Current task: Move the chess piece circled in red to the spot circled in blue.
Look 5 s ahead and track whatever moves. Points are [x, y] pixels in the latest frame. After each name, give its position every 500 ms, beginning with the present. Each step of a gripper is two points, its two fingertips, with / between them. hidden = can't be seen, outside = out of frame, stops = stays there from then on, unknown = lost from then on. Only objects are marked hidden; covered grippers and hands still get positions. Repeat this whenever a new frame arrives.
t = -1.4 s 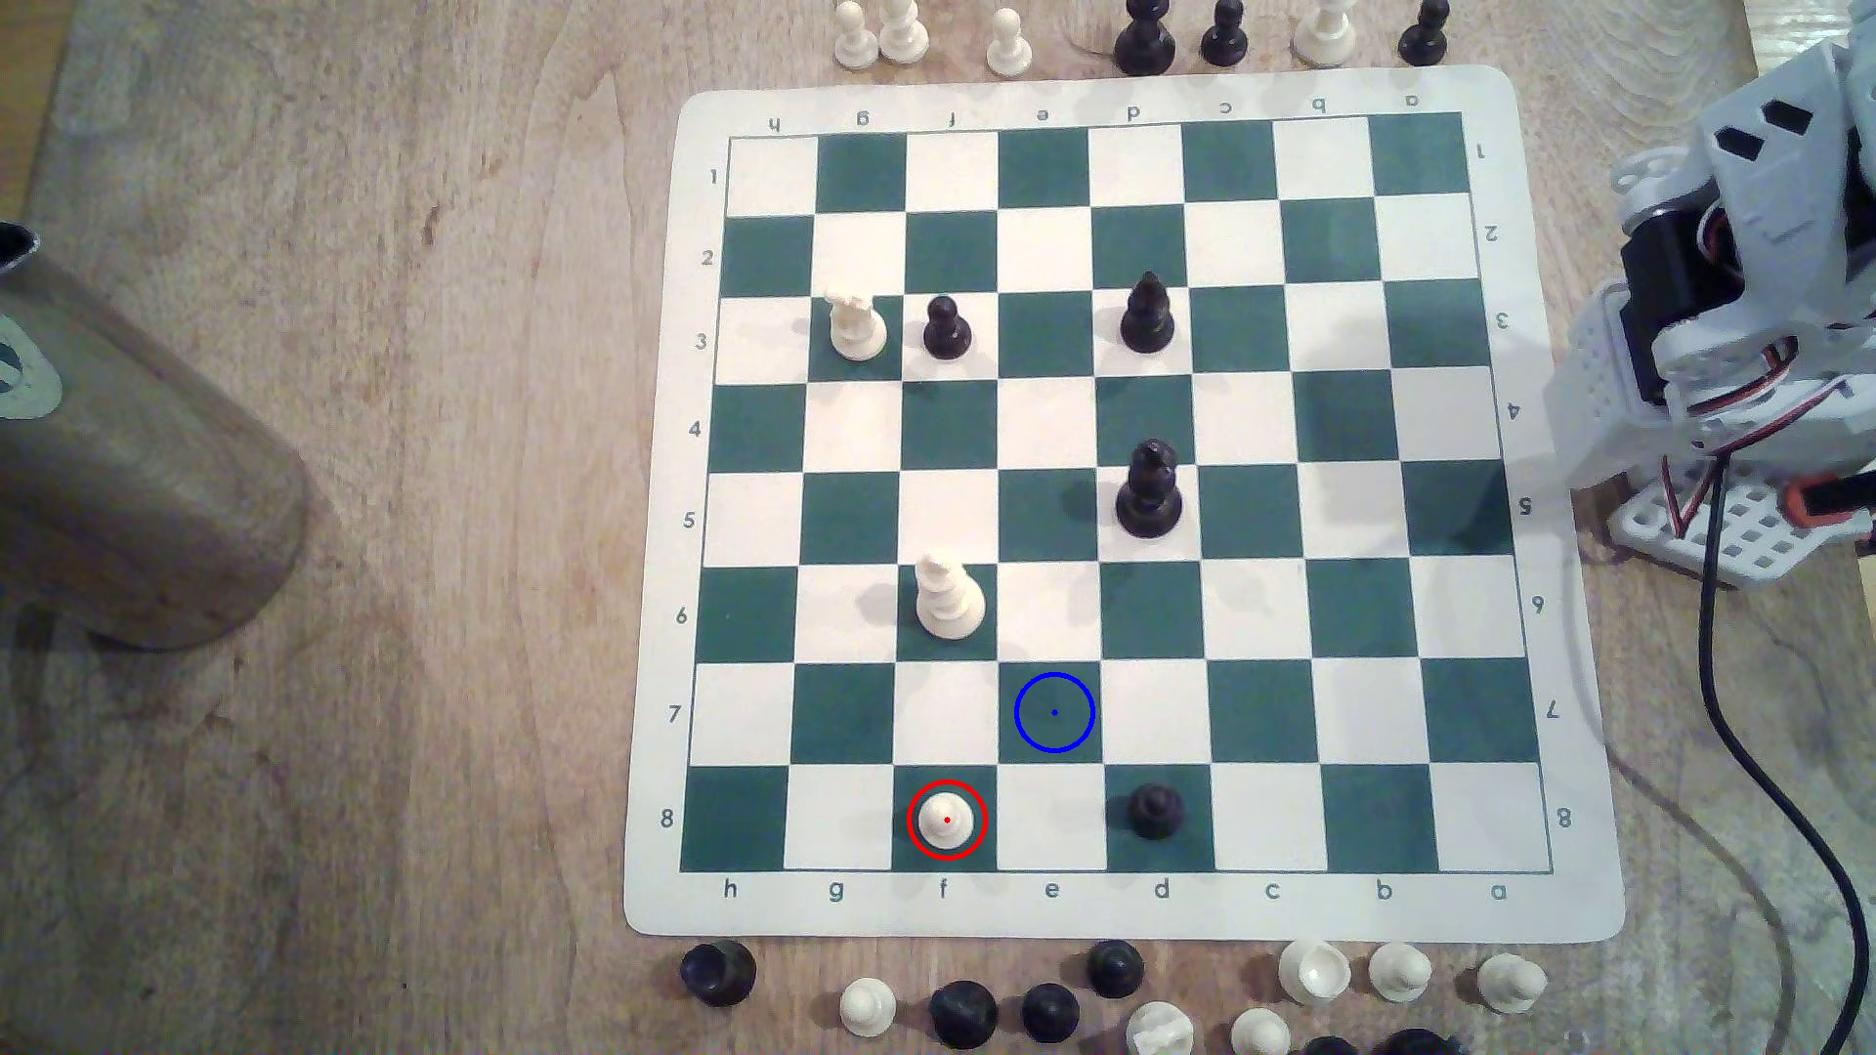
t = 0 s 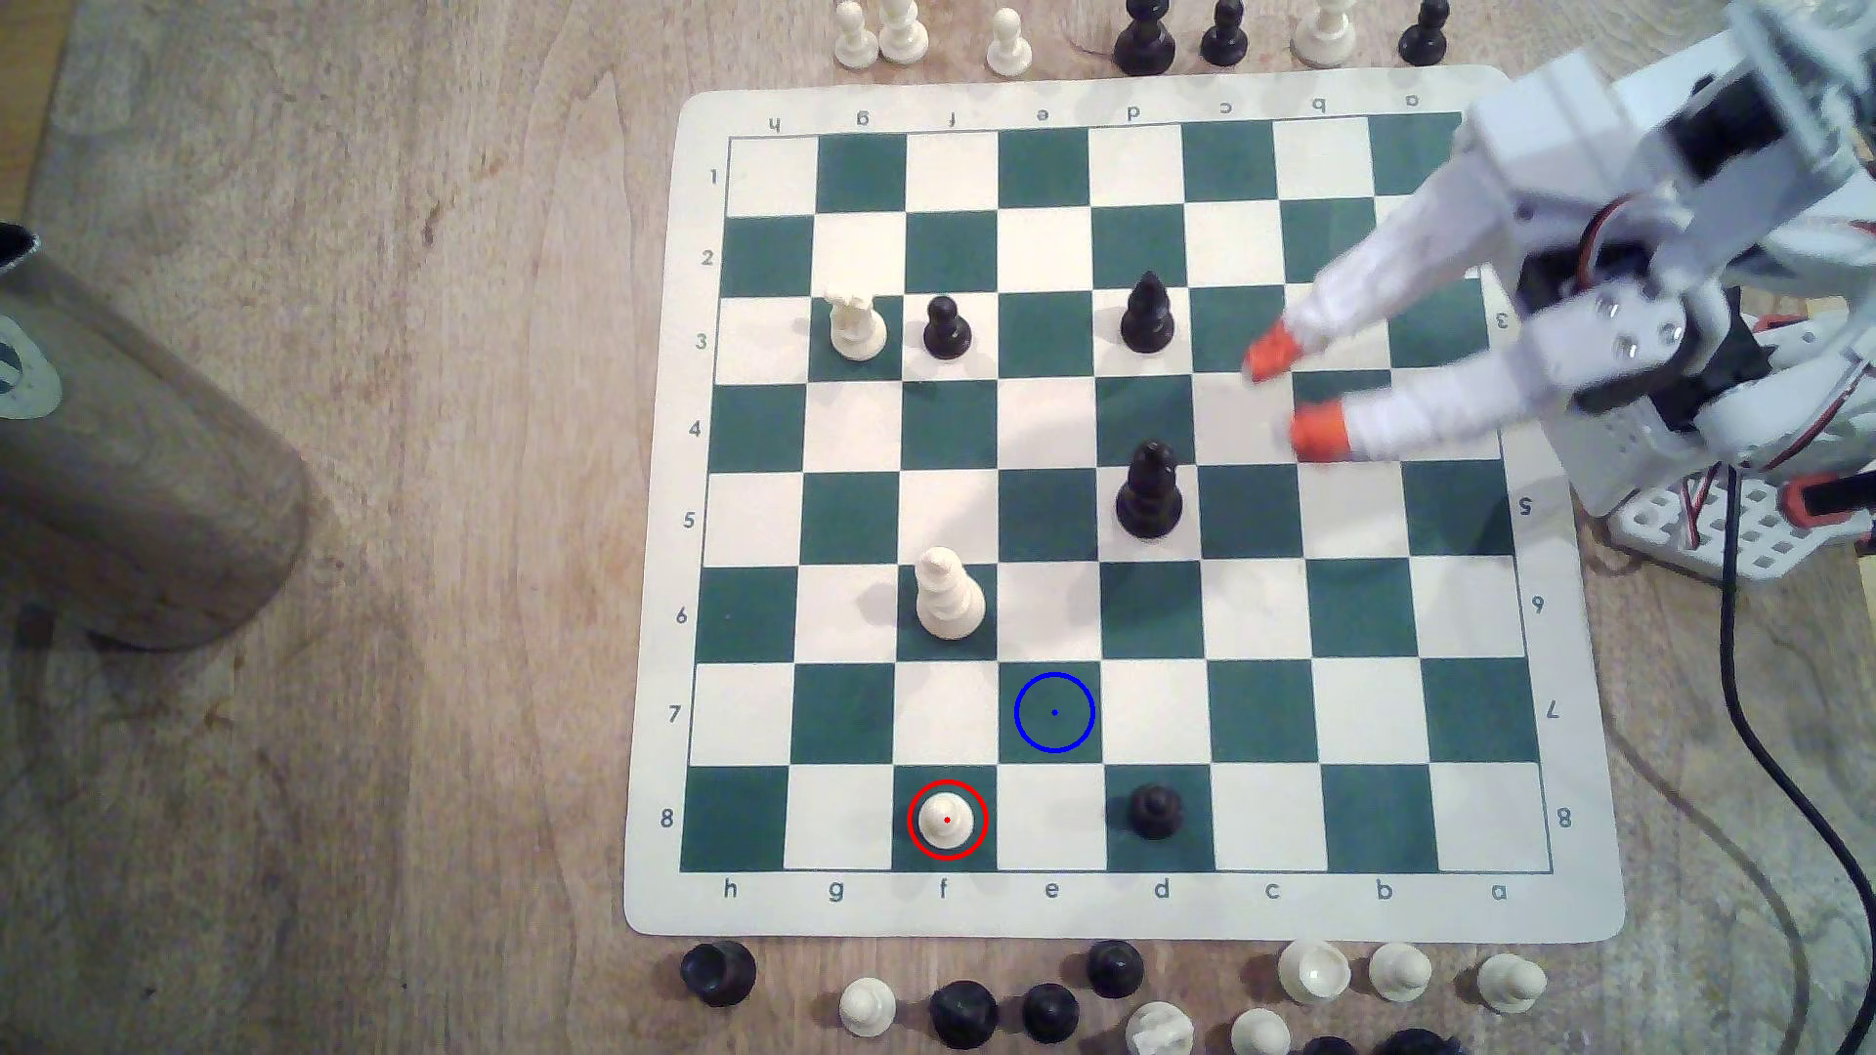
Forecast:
white pawn: [947, 821] [947, 821] [947, 821] [947, 821] [947, 821] [947, 821] [947, 821] [947, 821] [933, 819] [920, 818] [941, 774]
gripper: [1225, 412]/[1239, 439] [1180, 579]/[1217, 632] [1045, 725]/[1079, 778] [985, 793]/[1014, 842] [982, 810]/[1010, 857] [963, 784]/[986, 829] [961, 794]/[984, 837] [931, 792]/[953, 835] [923, 797]/[937, 825] [928, 805]/[936, 821] [896, 752]/[904, 770]

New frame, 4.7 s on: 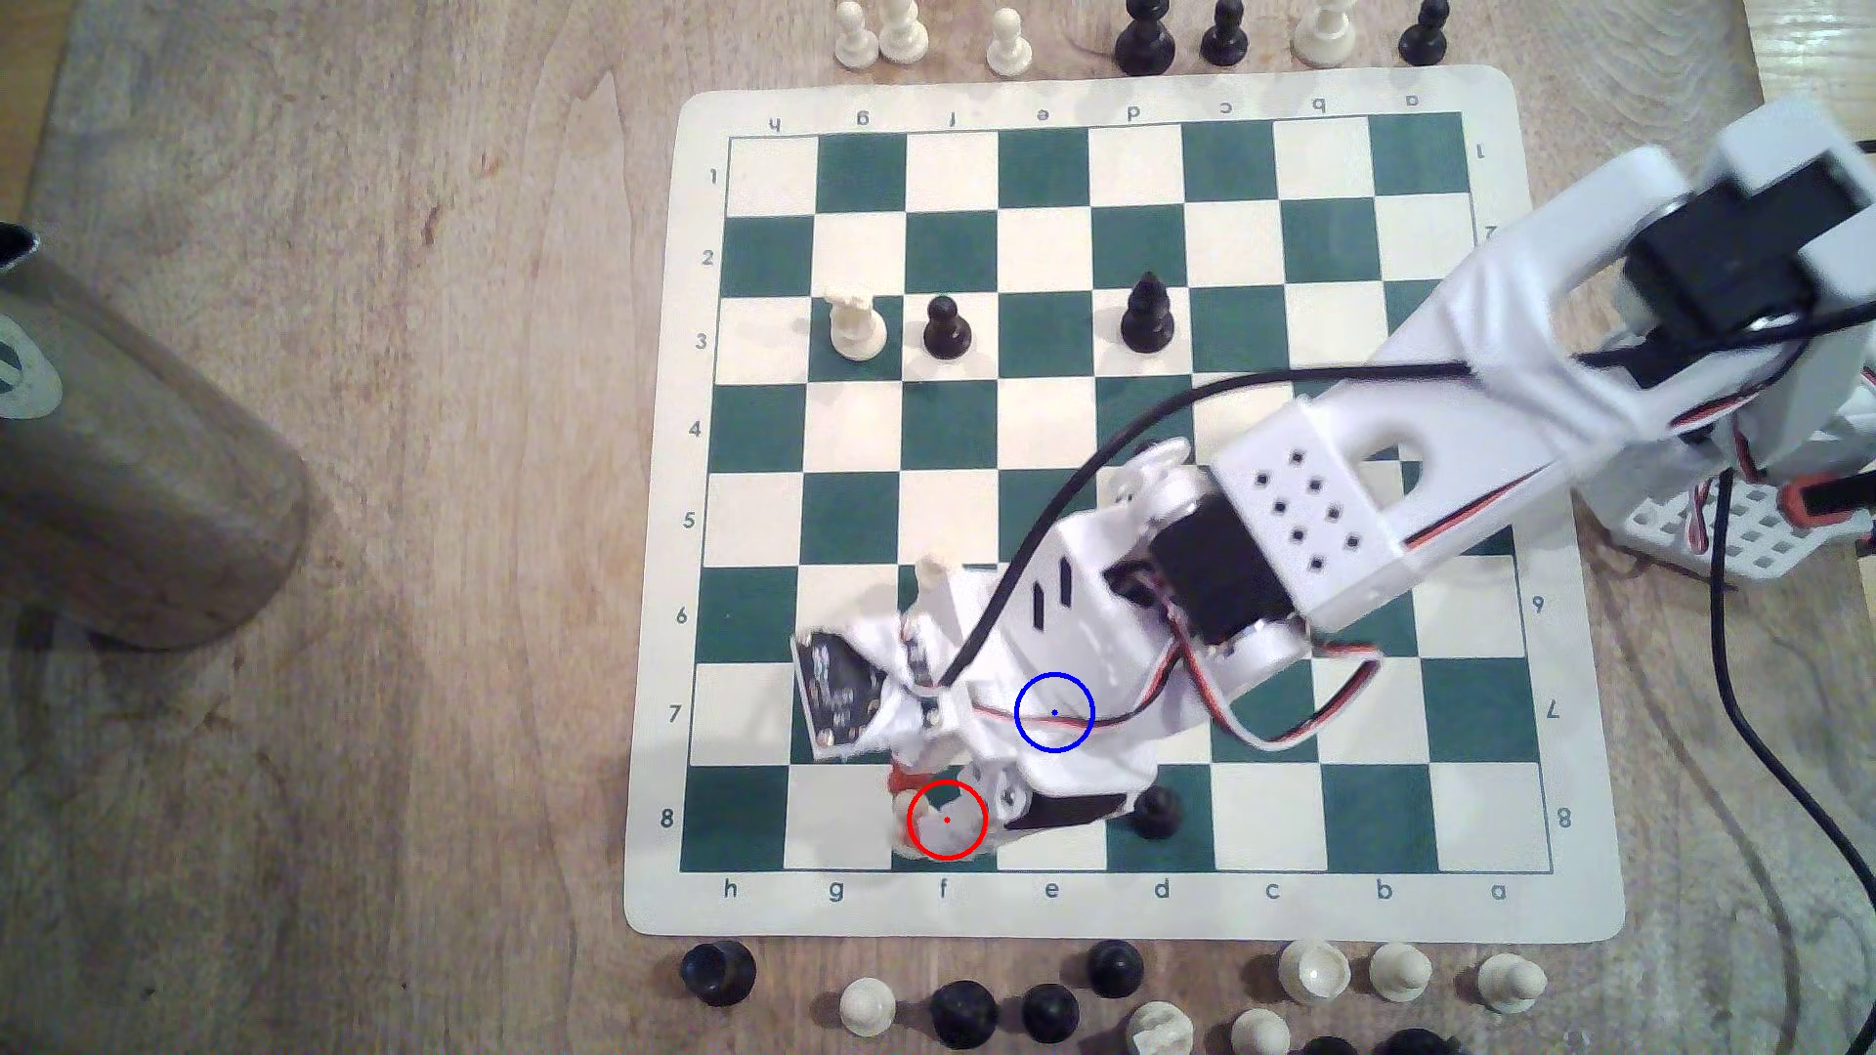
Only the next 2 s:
white pawn: [915, 818] [958, 744] [1031, 683] [1041, 700] [1055, 709]
gripper: [903, 805]/[910, 822] [947, 724]/[955, 743] [1015, 655]/[1021, 672] [1016, 682]/[1023, 699] [1030, 695]/[1037, 711]

